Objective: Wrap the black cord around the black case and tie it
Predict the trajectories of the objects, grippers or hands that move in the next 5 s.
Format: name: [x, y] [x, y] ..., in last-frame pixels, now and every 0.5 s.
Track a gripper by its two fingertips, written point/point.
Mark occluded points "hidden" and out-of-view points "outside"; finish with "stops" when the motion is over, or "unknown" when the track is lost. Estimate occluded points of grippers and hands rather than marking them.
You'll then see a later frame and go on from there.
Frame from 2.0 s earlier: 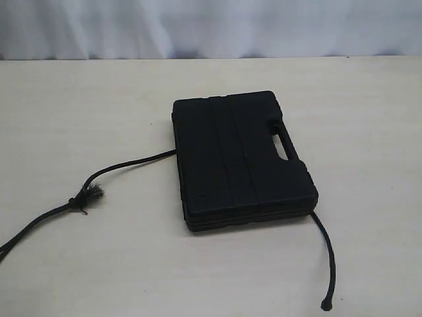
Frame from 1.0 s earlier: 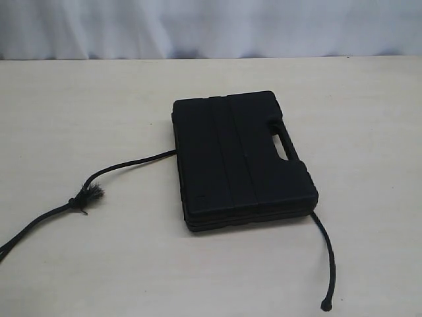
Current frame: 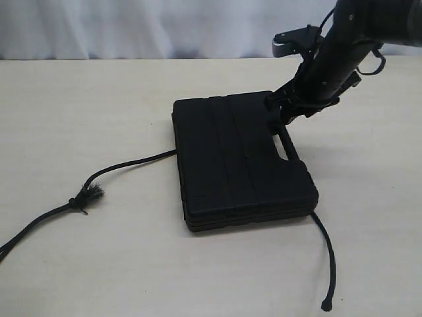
black plastic case: [242, 160] [243, 161] [245, 162] [249, 159] [267, 138] [262, 134] [273, 130] [289, 127] [265, 127] [264, 127] [251, 141]
black cord: [169, 154] [170, 155] [170, 156] [172, 156] [178, 155] [178, 156] [179, 157] [180, 155] stops
left gripper: outside outside outside outside outside outside [172, 138]/[168, 147] [180, 137]/[176, 146] [187, 134]/[182, 144] [201, 122]/[215, 133] [203, 123]/[216, 136]
right gripper: [284, 123]/[307, 116] [283, 132]/[302, 128] [283, 140]/[297, 139] [284, 140]/[295, 140] [293, 104]/[308, 102] [267, 89]/[282, 91] [259, 81]/[274, 84] [262, 85]/[277, 85] [228, 93]/[245, 93] [226, 94]/[244, 94] [218, 89]/[257, 83]

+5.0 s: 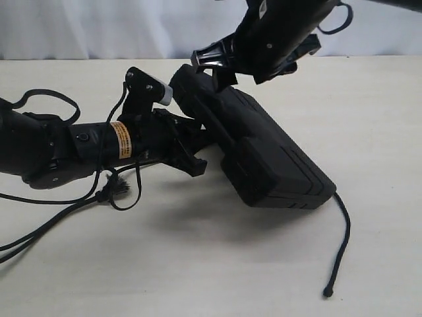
right gripper: [218, 89]/[257, 83] [279, 117]/[310, 113] [292, 141]/[323, 131] [292, 170]/[314, 141] [293, 202]/[302, 169] [289, 216]/[299, 189] [281, 232]/[308, 195] [279, 237]/[322, 180] [281, 226]/[324, 176] [279, 213]/[323, 167] [273, 200]/[315, 160]

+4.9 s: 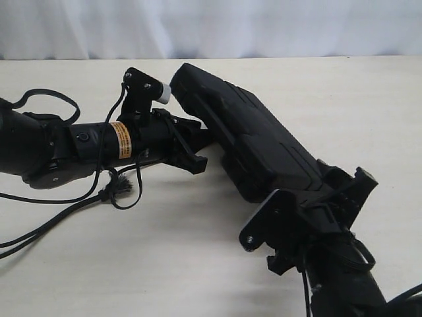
black plastic case: [251, 137] [250, 137] [249, 136] [249, 135] [249, 133] [248, 131] stops
black cord: [180, 153] [180, 153] [180, 153] [179, 153] [178, 153] [178, 153] [176, 146] [175, 141] stops
left gripper: [201, 123]/[216, 135] [202, 123]/[216, 135] [197, 122]/[208, 134] [190, 121]/[194, 132] [183, 120]/[180, 130] [125, 168]/[128, 180] [110, 168]/[112, 176] [116, 156]/[115, 163] [113, 155]/[110, 172] [102, 137]/[92, 146] [97, 151]/[73, 169]
right gripper: [275, 201]/[318, 160] [264, 192]/[304, 157] [258, 186]/[296, 155] [255, 182]/[291, 154] [252, 178]/[287, 152] [251, 177]/[286, 151] stops

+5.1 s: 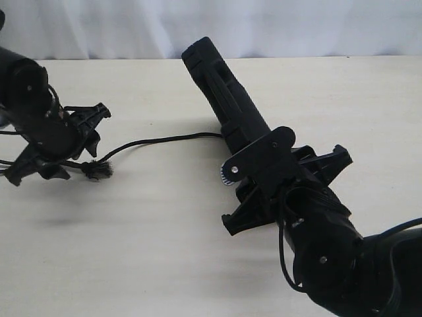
black plastic case: [249, 129] [249, 129] [249, 129] [249, 127] [251, 126] [254, 126] [262, 123] [267, 122] [261, 123] [256, 124] [252, 126]
black cord: [174, 138] [174, 138] [174, 136] [177, 138] [186, 144] [193, 147] [206, 147] [223, 146] [225, 147] [230, 146] [246, 145]
left gripper: [96, 156]/[69, 178] [97, 153]/[79, 179] [98, 159]/[92, 171] [93, 140]/[90, 148] [108, 139]/[107, 147] [119, 145]/[119, 155] [123, 142]/[123, 151] [136, 144]/[135, 152] [142, 138]/[141, 146] [150, 121]/[149, 129] [173, 112]/[172, 121]
right gripper: [251, 175]/[287, 151] [251, 175]/[287, 151] [251, 175]/[287, 151] [251, 173]/[288, 150] [252, 171]/[290, 149] [253, 169]/[292, 149] [259, 164]/[300, 146] [262, 160]/[304, 143] [259, 162]/[300, 143] [256, 165]/[296, 143] [253, 167]/[291, 143]

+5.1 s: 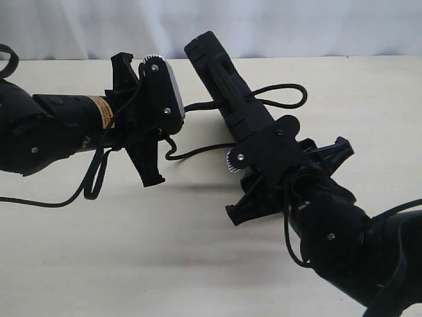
black plastic case: [251, 126] [237, 131] [235, 131] [227, 130] [228, 132] [231, 135] stops
black cord: [249, 145] [262, 149] [262, 149] [260, 147] [261, 147] [262, 149] stops
left gripper: [179, 111]/[177, 120] [198, 112]/[196, 120] [197, 111]/[196, 120] [194, 114]/[192, 122] stops
right gripper: [252, 167]/[290, 143] [241, 180]/[282, 149] [239, 181]/[281, 151] [229, 187]/[279, 156] [235, 195]/[283, 155] [238, 219]/[279, 165] [249, 209]/[288, 165] [268, 133]/[305, 129] [280, 119]/[307, 124] [279, 109]/[308, 117] [279, 103]/[306, 112]

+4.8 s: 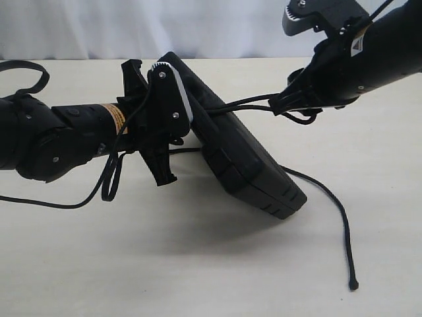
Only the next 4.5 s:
black plastic case: [232, 137] [233, 137] [220, 150] [201, 170] stops
left gripper: [193, 112]/[191, 120] [192, 111]/[191, 119] [184, 108]/[182, 117] [171, 104]/[170, 113] [174, 95]/[183, 111] [162, 86]/[172, 103] [166, 86]/[177, 106] [173, 88]/[187, 112] [187, 99]/[193, 115] [191, 104]/[194, 117]
right gripper: [279, 104]/[309, 114] [280, 102]/[302, 109] [278, 90]/[294, 98] [274, 74]/[286, 83] [272, 70]/[284, 79] [272, 70]/[284, 79] [273, 71]/[285, 80] [273, 72]/[285, 81] [272, 73]/[285, 81] [284, 66]/[302, 70]

